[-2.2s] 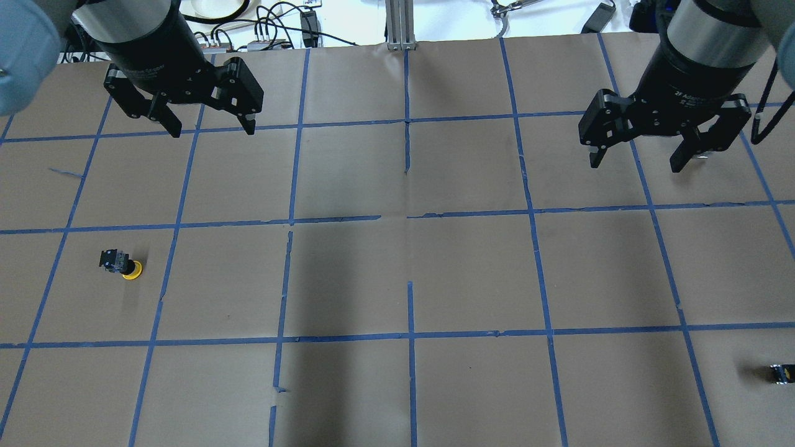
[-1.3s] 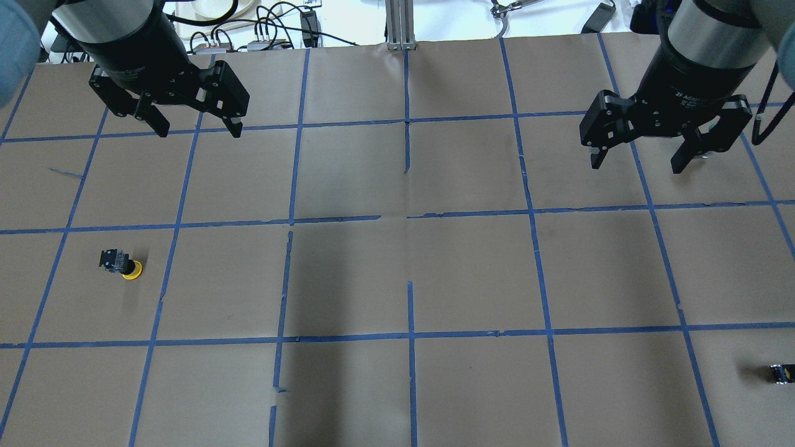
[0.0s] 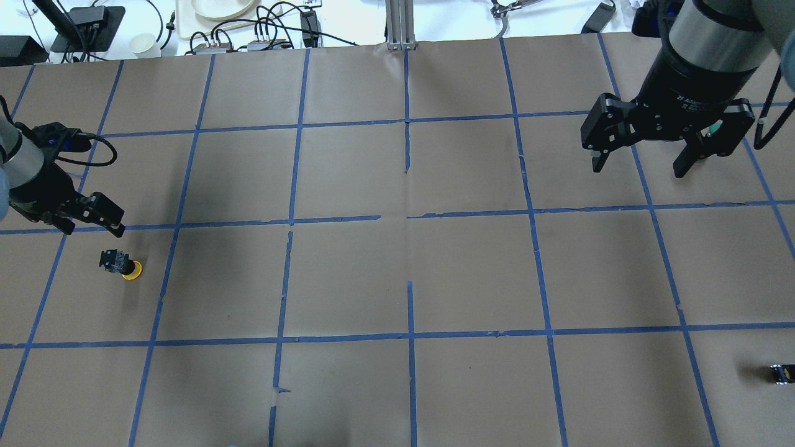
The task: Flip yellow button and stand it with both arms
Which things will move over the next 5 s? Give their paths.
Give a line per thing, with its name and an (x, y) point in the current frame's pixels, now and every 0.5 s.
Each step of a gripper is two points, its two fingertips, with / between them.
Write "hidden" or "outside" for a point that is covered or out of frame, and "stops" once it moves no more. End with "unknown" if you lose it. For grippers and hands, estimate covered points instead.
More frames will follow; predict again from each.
yellow push button with black body: (121, 264) (121, 264) (121, 264) (121, 264) (121, 264) (119, 263) (127, 253) (149, 235) (222, 200) (296, 159) (354, 121)
robot's left gripper: (73, 229)/(120, 231) (81, 247)/(128, 241) (87, 263)/(127, 255) (90, 265)/(126, 257) (92, 264)/(127, 257) (101, 264)/(120, 261) (102, 257)/(117, 254) (135, 237)/(151, 230) (216, 203)/(226, 188) (304, 155)/(306, 135) (358, 119)/(357, 96)
robot's right gripper: (597, 167)/(671, 172) (593, 153)/(665, 179) (580, 145)/(643, 186) (586, 147)/(650, 190) (595, 147)/(658, 193) (598, 150)/(660, 196) (598, 151)/(660, 197) (588, 147)/(647, 196) (582, 127)/(626, 185) (589, 114)/(625, 174) (564, 85)/(585, 150)

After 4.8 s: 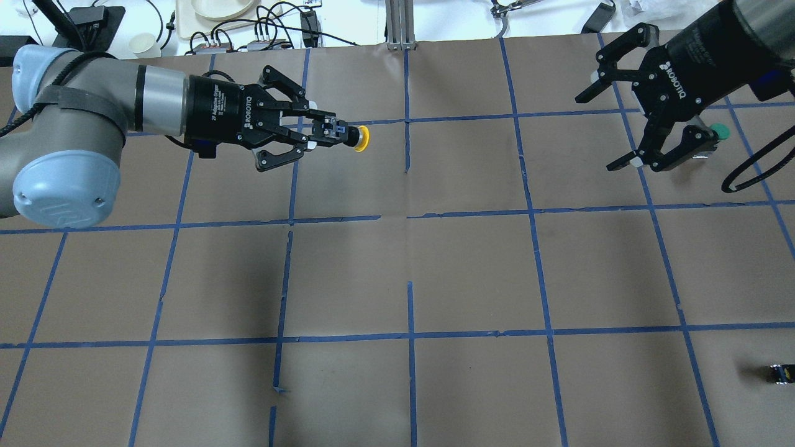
yellow push button with black body: (340, 134) (374, 102) (414, 72) (439, 73) (448, 77) (452, 78) (453, 77) (453, 76) (458, 76) (488, 82) (518, 89)
robot's left gripper: (343, 134)/(343, 112) (374, 101)/(372, 78) (403, 81)/(401, 57) (426, 80)/(424, 56) (436, 87)/(434, 62) (439, 87)/(437, 62) (439, 86)/(438, 61) (439, 86)/(438, 61) (439, 85)/(438, 60) (432, 100)/(429, 40) (426, 90)/(423, 24)
robot's right gripper: (576, 100)/(603, 163) (548, 65)/(561, 132) (516, 51)/(523, 120) (479, 51)/(489, 125) (472, 44)/(479, 118) (469, 45)/(476, 115) (469, 50)/(475, 115) (465, 61)/(468, 103) (464, 64)/(467, 97) (466, 63)/(468, 96) (510, 53)/(513, 86)

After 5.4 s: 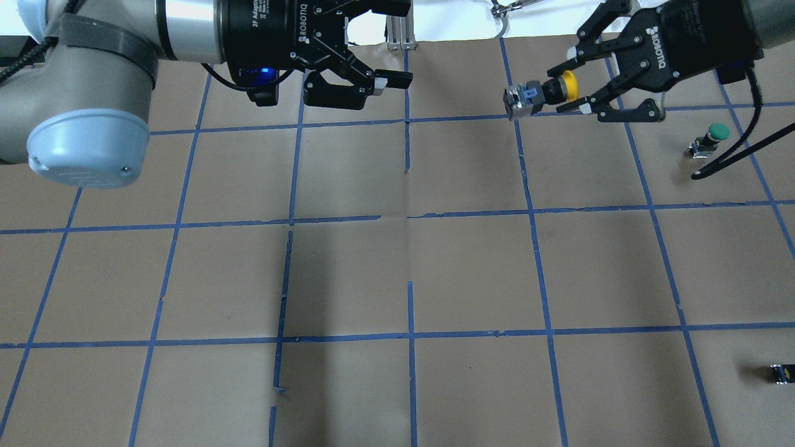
yellow push button with black body: (540, 94) (634, 171) (700, 191) (726, 197) (740, 202) (749, 207) (761, 211) (770, 210) (775, 211) (769, 220) (763, 230)
robot's left gripper: (406, 79)/(405, 13) (367, 103)/(375, 36) (320, 116)/(348, 52) (276, 136)/(322, 90) (218, 160)/(279, 139) (202, 163)/(264, 159) (201, 166)/(263, 164) stops
robot's right gripper: (562, 90)/(572, 120) (625, 148)/(649, 163) (686, 172)/(711, 177) (712, 178)/(736, 175) (726, 182)/(748, 176) (735, 188)/(760, 191) (753, 191)/(778, 201) (764, 186)/(788, 199) (774, 193)/outside (772, 204)/(791, 221) (765, 213)/(784, 230)

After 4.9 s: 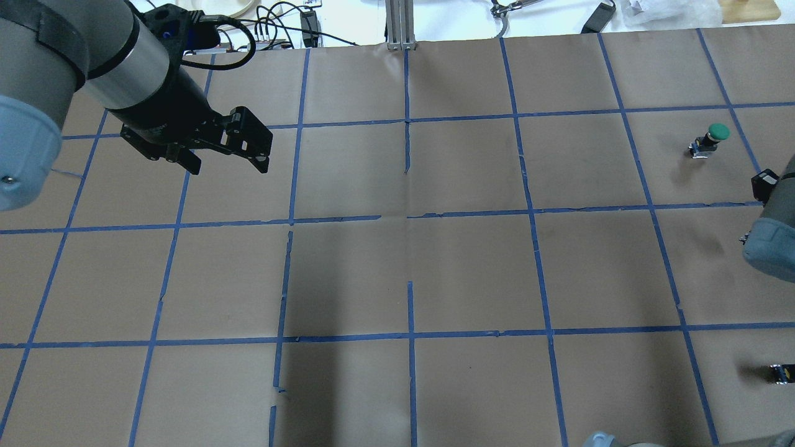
yellow push button with black body: (763, 230) hidden hidden hidden hidden hidden hidden hidden (737, 237) stops
robot's right gripper: (767, 213)/(785, 230) (753, 211)/(771, 228) (758, 207)/(774, 223) (748, 203)/(765, 219) (739, 210)/(756, 226) (738, 215)/(755, 230) (737, 216)/(759, 236) (732, 201)/(774, 235) (745, 177)/outside (738, 147)/(794, 174) (708, 129)/(773, 155)

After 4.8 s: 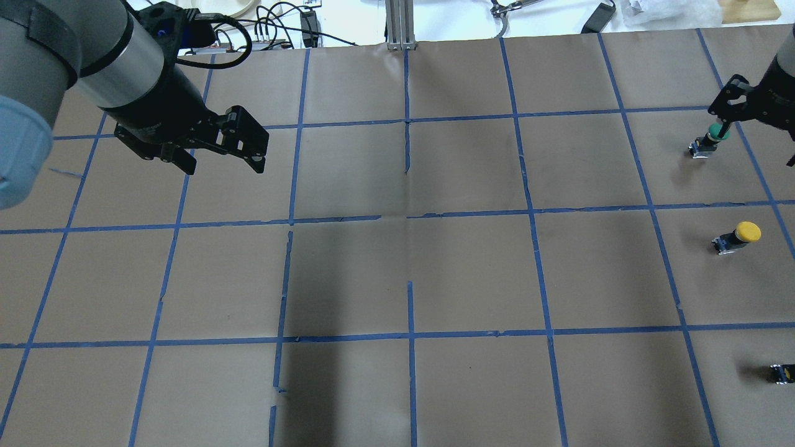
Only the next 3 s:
robot's right gripper: (724, 136)/(786, 162) (669, 124)/(735, 147) (618, 131)/(687, 142) (570, 152)/(637, 160) (561, 169)/(629, 175) (564, 170)/(632, 175) (569, 169)/(637, 174)

